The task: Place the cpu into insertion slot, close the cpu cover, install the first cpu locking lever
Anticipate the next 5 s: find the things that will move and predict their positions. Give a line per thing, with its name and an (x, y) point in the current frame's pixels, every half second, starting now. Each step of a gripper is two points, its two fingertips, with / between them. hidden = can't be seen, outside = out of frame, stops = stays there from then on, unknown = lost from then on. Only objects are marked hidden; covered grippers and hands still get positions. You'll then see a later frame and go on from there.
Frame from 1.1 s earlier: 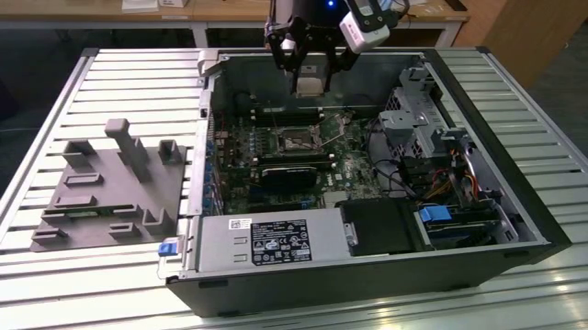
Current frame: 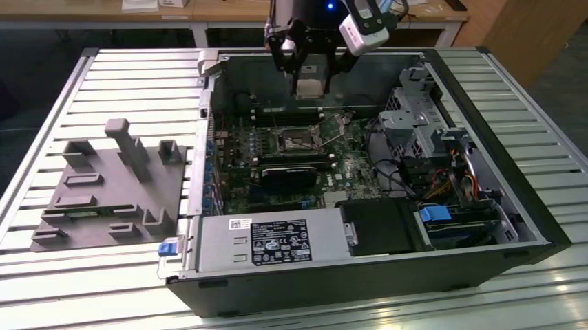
square silver CPU chip: (310, 89) (310, 90) (309, 91) (309, 93) (309, 94) (309, 95) (309, 97) (308, 101) stops
gripper: (322, 96)/(295, 96) (322, 97)/(295, 97) (321, 98)/(295, 98) (321, 99)/(295, 99) (321, 101)/(295, 101) (321, 102)/(295, 102) (321, 103)/(295, 103) (320, 107)/(295, 107) (320, 110)/(295, 109) stops

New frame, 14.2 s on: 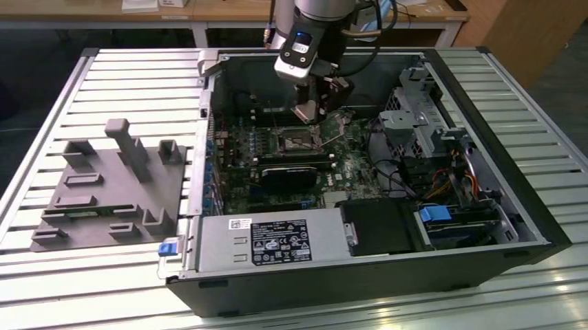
square silver CPU chip: (308, 112) (308, 113) (307, 114) (307, 116) (307, 117) (307, 118) (307, 118) (307, 119) (307, 121) (306, 123) (305, 126)
gripper: (318, 125)/(303, 110) (318, 125)/(303, 110) (318, 127)/(303, 111) (317, 129)/(304, 113) (316, 131)/(305, 115) (315, 132)/(306, 115) (315, 133)/(306, 116) (315, 133)/(306, 116) (314, 135)/(306, 118) (313, 138)/(306, 120) (312, 141)/(306, 123)

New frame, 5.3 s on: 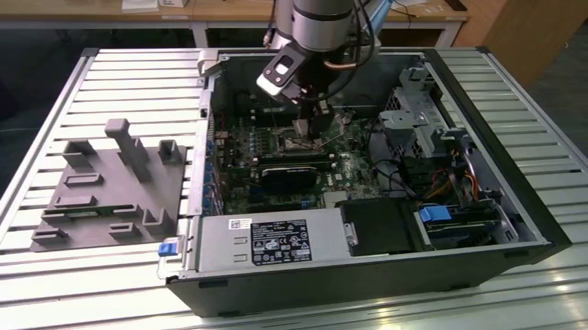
square silver CPU chip: (305, 127) (305, 129) (304, 130) (304, 131) (303, 132) (302, 133) (302, 135) (300, 136) stops
gripper: (312, 142)/(306, 125) (311, 143)/(305, 126) (309, 144)/(304, 127) (307, 144)/(303, 127) (305, 144)/(302, 128) (304, 146)/(301, 129) (303, 148)/(301, 131) (302, 149)/(299, 132) stops

